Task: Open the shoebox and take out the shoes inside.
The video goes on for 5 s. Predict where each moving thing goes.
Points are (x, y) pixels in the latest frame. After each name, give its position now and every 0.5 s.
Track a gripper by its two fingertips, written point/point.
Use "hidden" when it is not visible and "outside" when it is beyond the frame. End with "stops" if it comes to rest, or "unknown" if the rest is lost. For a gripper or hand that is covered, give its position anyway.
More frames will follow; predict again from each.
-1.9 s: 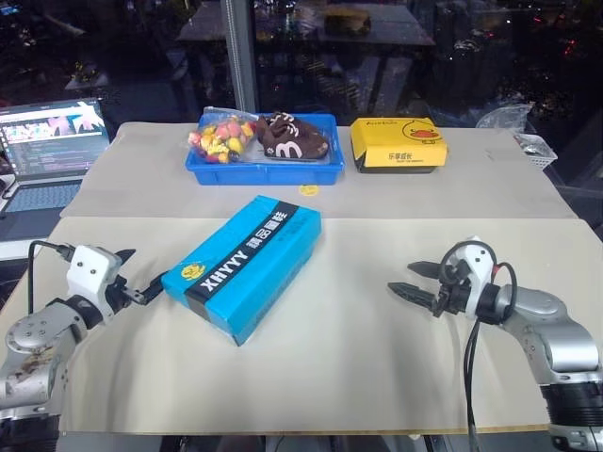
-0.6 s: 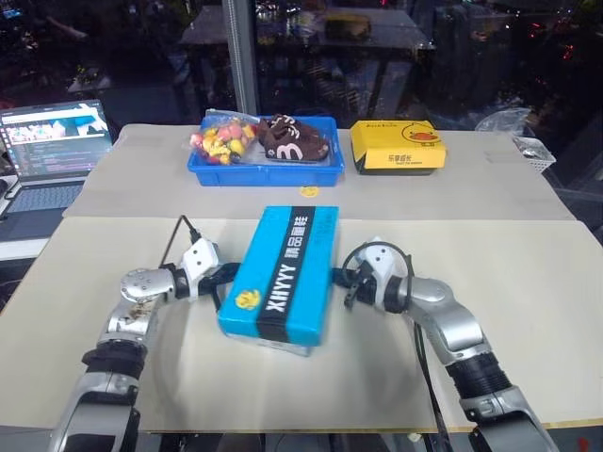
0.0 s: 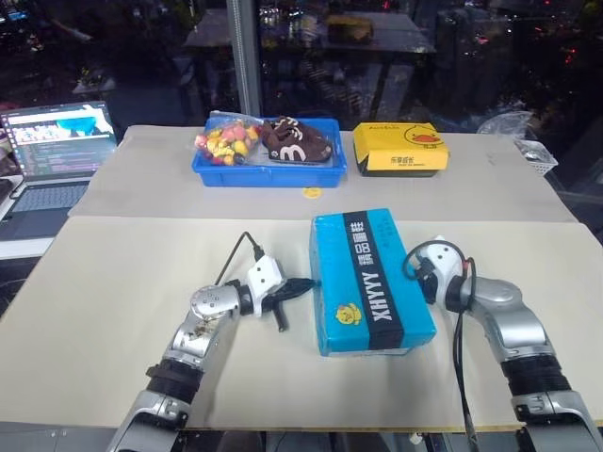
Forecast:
turquoise shoebox: (368, 284) (368, 284) (356, 287) (337, 287) (322, 278) (296, 278) (288, 290) (286, 292) (289, 292) (293, 286) (285, 274)
cream dotted shoe: hidden hidden hidden hidden (337, 296) (337, 296) (337, 296) (337, 296) (341, 298) (343, 287) (335, 278)
cream dotted shoe: hidden hidden hidden hidden (309, 282) (309, 282) (309, 282) (309, 282) (311, 282) (309, 274) (306, 266)
left gripper: (316, 281)/(316, 284) (245, 243)/(244, 246) (228, 227)/(235, 251) (212, 214)/(226, 255) (186, 190)/(203, 234) (173, 179)/(193, 224) (192, 186)/(209, 232) (203, 191)/(218, 237) (201, 192)/(217, 237) (211, 190)/(227, 235) (212, 190)/(228, 234)
right gripper: (398, 273)/(396, 277) (398, 261)/(397, 265) (381, 277)/(380, 280) (360, 283)/(360, 287) (312, 239)/(312, 243) (282, 233)/(283, 245) (312, 256)/(316, 286) (316, 266)/(316, 297) (324, 283)/(324, 293) (330, 261)/(328, 276) (323, 259)/(322, 271)

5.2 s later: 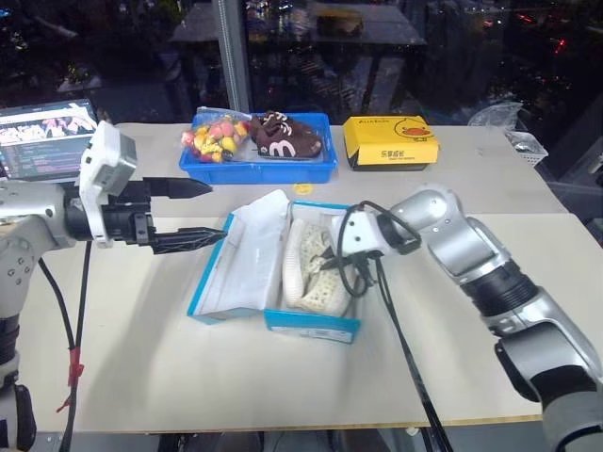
turquoise shoebox: (282, 269) (284, 274) (280, 279) (279, 279) (278, 279) (277, 280) (264, 265) (264, 265) (259, 265) stops
cream dotted shoe: (332, 274) (335, 280) (333, 288) (328, 287) (322, 286) (316, 285) (300, 263) (315, 232) (393, 202) (444, 222) (462, 226)
cream dotted shoe: (305, 263) (307, 268) (302, 273) (299, 273) (295, 274) (291, 274) (299, 263) (301, 261) (295, 261) (289, 261) (290, 261)
left gripper: (213, 189)/(228, 234) (212, 189)/(227, 234) (212, 189)/(227, 234) (213, 188)/(227, 232) (213, 187)/(228, 231) (214, 186)/(228, 231) (216, 186)/(231, 232) (217, 186)/(231, 232) (222, 187)/(236, 232) (228, 188)/(242, 233) (225, 196)/(240, 240)
right gripper: (320, 258)/(319, 268) (320, 252)/(323, 273) (313, 242)/(321, 278) (319, 250)/(325, 277) (317, 253)/(319, 271) (316, 257)/(313, 265) (302, 234)/(301, 240) (326, 204)/(323, 210) (354, 172)/(350, 191) (338, 182)/(334, 219) (298, 217)/(293, 243)

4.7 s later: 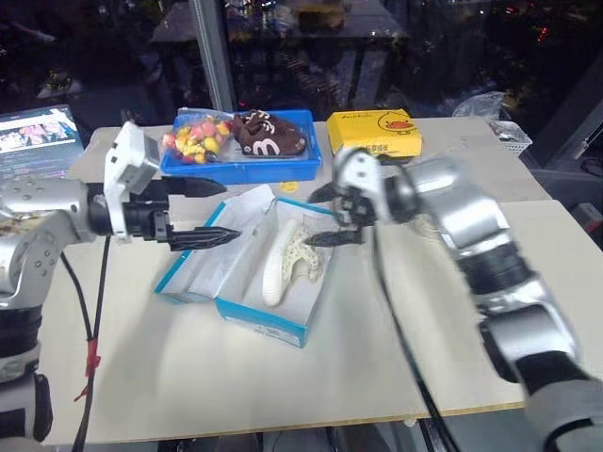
turquoise shoebox: (253, 266) (257, 265) (258, 265) (258, 265) (258, 263) (258, 263) (258, 263) (258, 263) (259, 263) (262, 263) (265, 263)
cream dotted shoe: (458, 225) (464, 227) (465, 227) (465, 227) (465, 227) (465, 227) (467, 226) (465, 223) (466, 224) (470, 229) (474, 234)
cream dotted shoe: (287, 261) (292, 261) (292, 260) (291, 259) (272, 230) (331, 165) (447, 202) (477, 266) (448, 280) (445, 281) (443, 282)
left gripper: (227, 189)/(241, 233) (224, 201)/(240, 244) (221, 203)/(238, 246) (218, 202)/(236, 245) (211, 195)/(230, 238) (211, 190)/(229, 233) (222, 192)/(238, 234) (231, 193)/(245, 235) (207, 194)/(227, 230) (140, 197)/(173, 215) (95, 215)/(140, 218)
right gripper: (307, 201)/(302, 242) (291, 228)/(286, 244) (295, 240)/(291, 249) (304, 248)/(301, 256) (292, 225)/(290, 231) (352, 162)/(349, 168) (469, 195)/(466, 200) (498, 253)/(496, 258) (474, 243)/(463, 249) (517, 206)/(486, 214) (537, 204)/(492, 212)

